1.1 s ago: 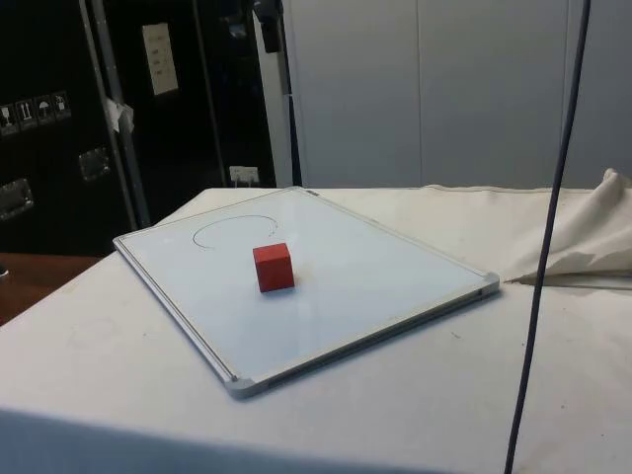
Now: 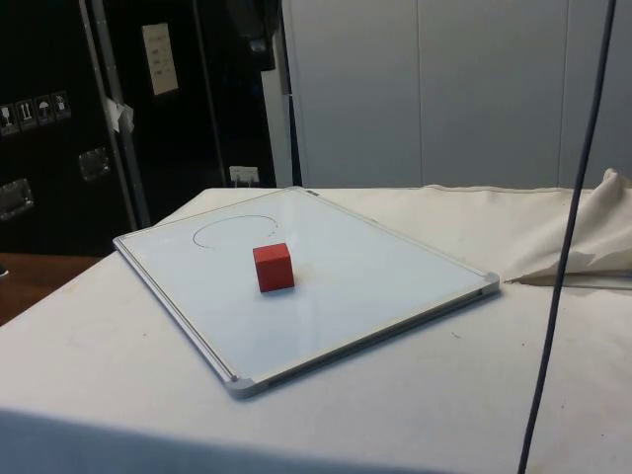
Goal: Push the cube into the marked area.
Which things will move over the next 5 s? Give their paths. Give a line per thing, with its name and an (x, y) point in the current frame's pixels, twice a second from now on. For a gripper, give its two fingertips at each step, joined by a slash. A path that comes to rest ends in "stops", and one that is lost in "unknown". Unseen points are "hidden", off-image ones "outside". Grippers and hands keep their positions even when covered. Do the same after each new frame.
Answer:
red cube: (274, 268) (274, 268) (274, 268) (274, 268) (274, 268) (274, 268) (274, 268) (273, 267) (268, 262) (263, 258) (258, 250)
black robot gripper: (265, 70)/(267, 68) (281, 111)/(283, 109) (292, 153)/(294, 150) (287, 195)/(289, 192) (282, 236)/(284, 233) (288, 265)/(290, 262) (284, 271)/(287, 268) (271, 265)/(275, 263) (269, 263)/(274, 261) (267, 261)/(272, 259) (261, 254)/(266, 252)

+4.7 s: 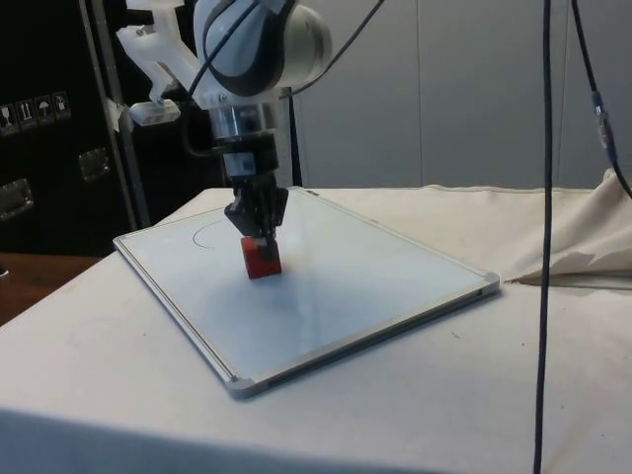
red cube: (261, 256) (256, 247) (255, 241) (249, 238) (240, 237) (233, 234) (230, 229) (231, 224) stops
black robot gripper: (267, 261)/(272, 258) (258, 250)/(263, 248) (263, 243)/(268, 242) (259, 240)/(264, 238) (247, 238)/(252, 236) (235, 236)/(239, 234) (228, 232)/(233, 230) (229, 222)/(233, 220) (227, 212)/(231, 210) (218, 197)/(223, 195) (208, 179)/(213, 177)

